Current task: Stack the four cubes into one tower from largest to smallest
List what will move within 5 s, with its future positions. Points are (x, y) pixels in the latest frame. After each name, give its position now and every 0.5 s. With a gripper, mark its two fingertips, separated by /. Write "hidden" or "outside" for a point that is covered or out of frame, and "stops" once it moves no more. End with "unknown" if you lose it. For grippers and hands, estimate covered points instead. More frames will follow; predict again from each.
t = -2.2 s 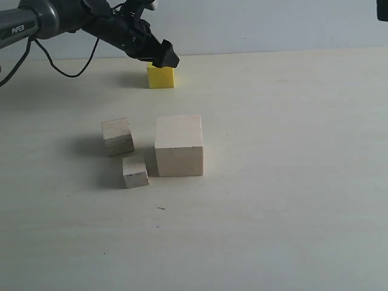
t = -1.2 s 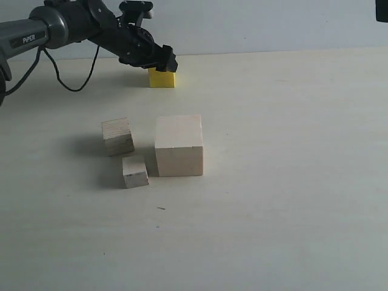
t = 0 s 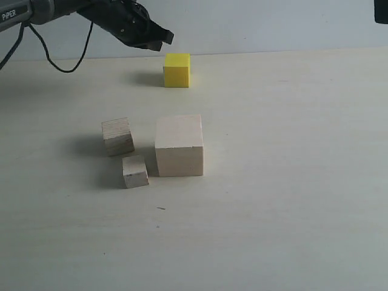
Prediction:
yellow cube: (176, 70) (176, 70) (176, 70) (176, 70) (176, 70) (176, 70) (176, 70) (181, 69) (192, 65) stops
robot's left gripper: (158, 47)/(159, 47) (140, 43)/(140, 43) (145, 11)/(146, 11) (163, 38)/(163, 38) (173, 45)/(174, 45) (172, 57)/(172, 57) (171, 65)/(171, 65) (159, 78)/(159, 78) (156, 71)/(156, 71) (152, 52)/(152, 52) (117, 23)/(117, 23)
robot's right gripper: (364, 13)/(364, 13) outside (336, 37)/(336, 37) (338, 42)/(338, 42) (334, 47)/(334, 47) (331, 50)/(332, 50) (331, 50)/(331, 50) (323, 42)/(324, 42) (323, 41)/(324, 41) (307, 4)/(308, 4) (303, 32)/(303, 32)

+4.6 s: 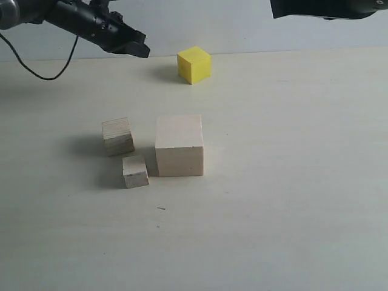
robot's left gripper: (146, 52)/(146, 52) (112, 27)/(112, 27) (95, 34)/(95, 34) (91, 38)/(91, 38) (100, 39)/(101, 39) (106, 41)/(107, 41) stops
robot's right gripper: (305, 1)/(305, 1) (297, 39)/(298, 39) (270, 35)/(271, 36) (233, 33)/(233, 33) (218, 22)/(218, 22) (204, 44)/(204, 44) (186, 57)/(186, 57) (198, 32)/(201, 33) (186, 34)/(207, 29) (185, 56)/(207, 50) (182, 51)/(205, 44)

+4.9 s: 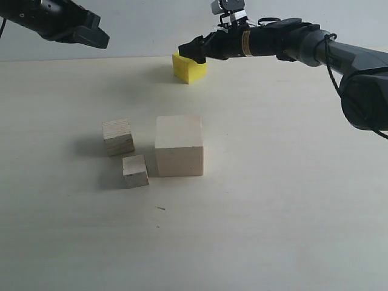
yellow cube: (189, 65) (189, 65) (189, 65) (189, 65) (188, 65) (189, 57) (192, 38) (211, 36) (209, 33) (210, 6) (207, 23)
robot's left gripper: (107, 43)/(108, 43) (107, 44)/(108, 44) (107, 44)/(107, 44) (110, 44)/(110, 44) (113, 45)/(113, 45) (113, 45)/(113, 45) (112, 46)/(113, 46) stops
robot's right gripper: (182, 51)/(204, 44) (186, 49)/(210, 41) (184, 56)/(207, 49) (184, 57)/(208, 50) (180, 65)/(203, 57) (182, 67)/(202, 62) (186, 34)/(204, 32) (212, 30)/(222, 31) (211, 28)/(221, 28) (212, 1)/(222, 3) (207, 14)/(216, 12)

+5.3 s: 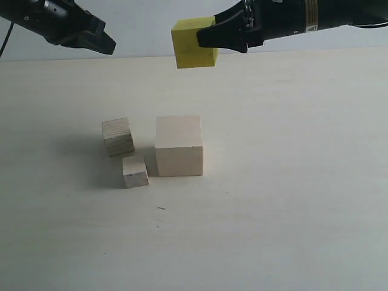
yellow cube: (195, 42) (191, 65) (188, 83) (186, 85) (185, 97) (174, 108) (174, 114) (180, 113) (182, 114) (178, 118) (170, 116)
robot's left gripper: (113, 49)/(114, 49) (114, 50)/(114, 50) (94, 52)/(95, 52) (66, 83)/(66, 83) (69, 83)/(70, 83) stops
robot's right gripper: (194, 38)/(202, 26) (182, 57)/(189, 45) (186, 79)/(193, 66) (185, 80)/(191, 66) (187, 97)/(190, 75) (175, 113)/(177, 89) (176, 121)/(178, 97) (180, 124)/(181, 99) (185, 123)/(186, 98) (177, 130)/(177, 104) (176, 129)/(174, 103)

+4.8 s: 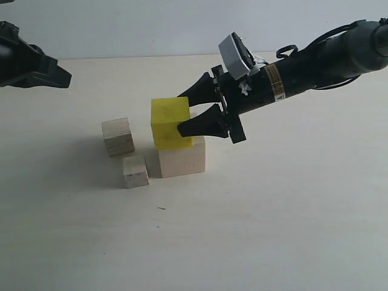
yellow cube: (172, 122) (169, 107) (178, 109) (180, 114) stops
robot's left gripper: (70, 82)/(70, 82) (70, 82)/(70, 82) (70, 82)/(71, 82) (70, 82)/(70, 82) (70, 82)/(70, 82) (70, 82)/(70, 82) (70, 82)/(70, 82) (70, 82)/(70, 82) (78, 84)/(78, 84) (84, 93)/(84, 93) (122, 110)/(122, 110)
robot's right gripper: (176, 133)/(175, 107) (173, 113)/(172, 87) (188, 115)/(188, 92) (184, 123)/(184, 100) (184, 122)/(185, 100) (184, 121)/(185, 99) (184, 125)/(185, 101) (184, 98)/(187, 73) (197, 18)/(197, 17) (221, 41)/(221, 41) (241, 85)/(241, 85)

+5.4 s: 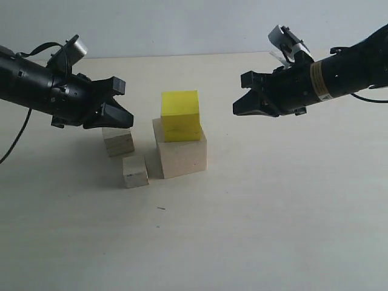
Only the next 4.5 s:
robot's left gripper: (133, 123)/(133, 123) (132, 126)/(133, 126) (144, 127)/(144, 126) (142, 125)/(142, 125) (145, 136)/(145, 135) (147, 127)/(148, 127) (152, 128)/(152, 128) (155, 127)/(156, 127) (158, 126)/(158, 126) (159, 128)/(160, 128)
robot's right gripper: (233, 110)/(234, 110) (220, 125)/(220, 125) (214, 128)/(214, 128) (211, 129)/(211, 129) (211, 129)/(211, 129) (211, 129)/(211, 129) (211, 129)/(211, 129) (210, 129)/(210, 129) (210, 128)/(210, 128) (207, 94)/(207, 94)

